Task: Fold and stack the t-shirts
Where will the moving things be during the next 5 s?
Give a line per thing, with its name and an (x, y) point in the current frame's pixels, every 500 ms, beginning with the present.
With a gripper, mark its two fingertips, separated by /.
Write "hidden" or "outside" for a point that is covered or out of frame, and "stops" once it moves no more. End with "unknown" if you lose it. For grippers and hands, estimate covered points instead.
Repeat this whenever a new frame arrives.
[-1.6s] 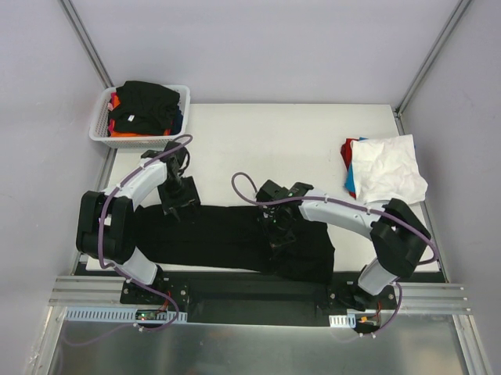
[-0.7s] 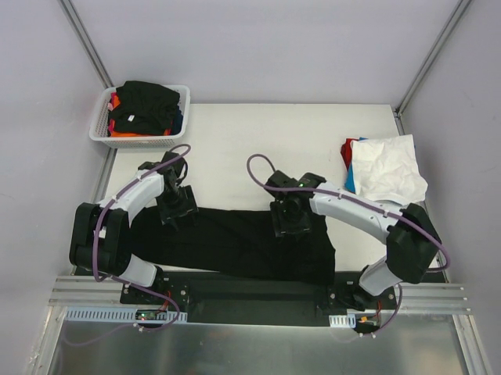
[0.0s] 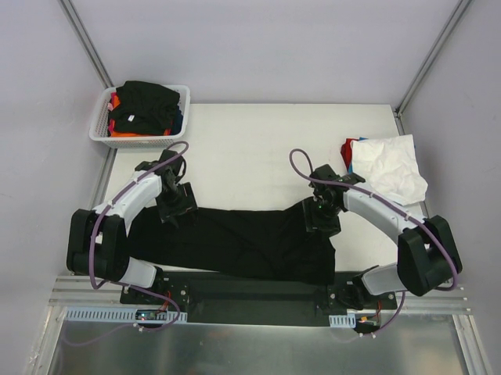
black t-shirt: (239, 241) (239, 241) (239, 241) (239, 241) (239, 241) (239, 241) (239, 241) (239, 241) (240, 241) (242, 233) (245, 221)
robot's left gripper: (178, 225)/(196, 218) (179, 223)/(197, 216) (180, 222)/(198, 216) (183, 223)/(201, 217) (185, 224)/(203, 218) (186, 224)/(204, 219) (192, 220)/(194, 220) (182, 220)/(183, 220) (183, 213)/(184, 213) (186, 206)/(187, 205) (189, 197)/(189, 197)
robot's right gripper: (306, 238)/(321, 238) (305, 241)/(314, 241) (307, 240)/(309, 241) (311, 238)/(311, 238) (317, 247)/(317, 247) (325, 266)/(335, 267) (324, 256)/(324, 256) (314, 237)/(314, 237) (303, 219)/(303, 219) (303, 214)/(303, 214) (308, 192)/(308, 192)

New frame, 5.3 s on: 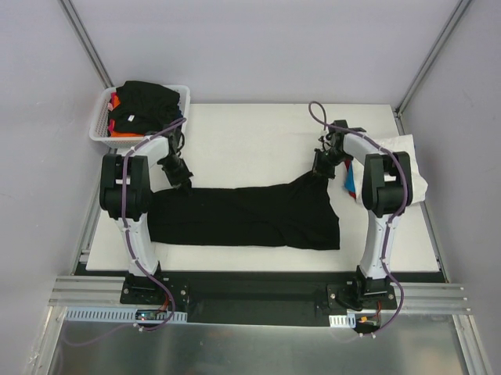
robot's left gripper: (190, 194)/(190, 194) (184, 190)/(185, 190) (212, 191)/(212, 191) (207, 214)/(208, 214) (208, 212)/(209, 212) (211, 203)/(211, 203) (210, 202)/(210, 202) (206, 204)/(207, 204) (204, 211)/(205, 211) (208, 206)/(209, 206) (195, 209)/(196, 208)
robot's right gripper: (308, 185)/(308, 185) (303, 172)/(303, 172) (299, 218)/(299, 218) (296, 230)/(296, 230) (306, 224)/(306, 224) (302, 219)/(302, 219) (279, 205)/(279, 205) (305, 203)/(305, 203) (300, 217)/(300, 217) (296, 215)/(296, 215) (305, 215)/(305, 215)

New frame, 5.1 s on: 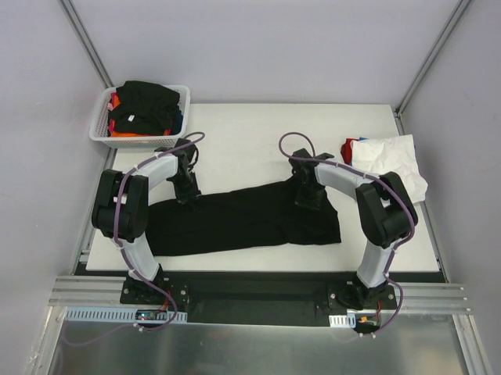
black t-shirt: (248, 217) (244, 209) (244, 206) (243, 203) (243, 203) (243, 203) (241, 202) (240, 202) (240, 202) (239, 192) (245, 186)
robot's left gripper: (195, 208)/(196, 208) (195, 211)/(196, 211) (201, 222)/(202, 221) (219, 230)/(220, 230) (236, 197)/(237, 197) (228, 212)/(229, 212) (230, 211)/(230, 211) (227, 203)/(228, 203) (224, 204)/(225, 204) (218, 211)/(219, 211) (218, 210)/(219, 210)
robot's right gripper: (305, 214)/(305, 214) (301, 194)/(301, 194) (292, 171)/(292, 171) (286, 165)/(286, 165) (297, 170)/(297, 170) (294, 211)/(294, 211) (284, 194)/(284, 194) (290, 190)/(290, 190) (293, 178)/(293, 178) (290, 162)/(290, 162) (292, 149)/(292, 149)

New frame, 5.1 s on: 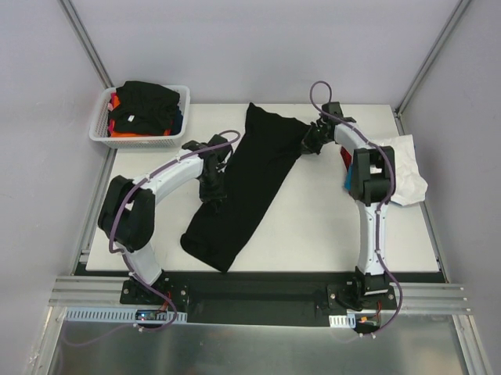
black t-shirt: (247, 185) (248, 186) (248, 186) (248, 186) (255, 186) (269, 192) (275, 195) stops
robot's left gripper: (218, 209)/(218, 209) (205, 221)/(206, 221) (203, 226)/(203, 226) (203, 234)/(204, 234) (215, 238)/(216, 237) (246, 249)/(246, 249) (263, 255)/(264, 255) (258, 270)/(259, 270) (258, 297)/(259, 297) (225, 269)/(226, 269) (222, 269)/(223, 269)
robot's right gripper: (294, 152)/(294, 152) (277, 197)/(277, 197) (263, 225)/(263, 225) (260, 220)/(260, 220) (267, 218)/(267, 218) (278, 216)/(278, 216) (298, 212)/(298, 212) (306, 228)/(306, 228) (309, 238)/(309, 238) (309, 250)/(324, 257) (312, 275)/(329, 281)

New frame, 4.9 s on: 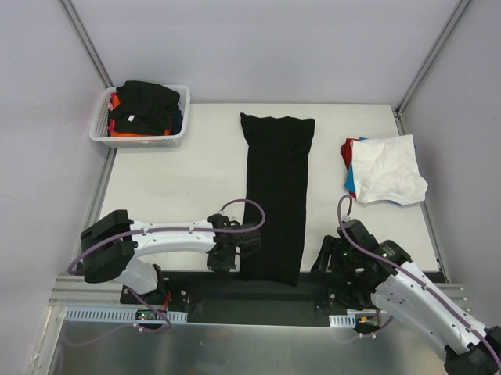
robot's left gripper: (219, 270)/(220, 270) (227, 261)/(228, 261) (223, 256)/(245, 254) (229, 268)/(249, 266) (242, 266)/(262, 266) (240, 276)/(260, 276) (233, 274)/(252, 274) (231, 273)/(250, 274) (240, 272)/(258, 272) (245, 275)/(246, 275) (261, 259)/(262, 259)
robot's right gripper: (312, 271)/(328, 277) (310, 277)/(327, 282) (308, 278)/(325, 281) (306, 279)/(324, 280) (289, 257)/(306, 260) (288, 275)/(304, 277) (283, 277)/(298, 279) (281, 278)/(296, 279) (279, 276)/(293, 279) (286, 278)/(286, 278) (292, 265)/(292, 265)

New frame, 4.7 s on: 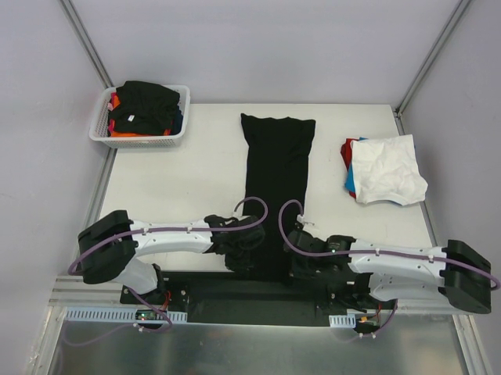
black t-shirt: (276, 195) (277, 188) (277, 179) (277, 173) (276, 170) (276, 169) (276, 169) (276, 168) (276, 155) (274, 165) (270, 187)
robot's left gripper: (248, 272)/(248, 272) (261, 252)/(262, 252) (249, 226)/(250, 226) (253, 207)/(254, 207) (254, 185)/(254, 184) (251, 183)/(258, 182) (244, 190)/(255, 190) (262, 197)/(263, 197) (267, 180)/(268, 180) (257, 197)/(258, 197) (261, 232)/(261, 232)
robot's right gripper: (288, 275)/(288, 275) (296, 258)/(296, 258) (302, 239)/(302, 239) (298, 222)/(298, 222) (297, 197)/(297, 197) (296, 195)/(302, 197) (297, 199)/(306, 202) (292, 209)/(292, 209) (288, 186)/(288, 186) (295, 209)/(295, 209) (294, 239)/(294, 239)

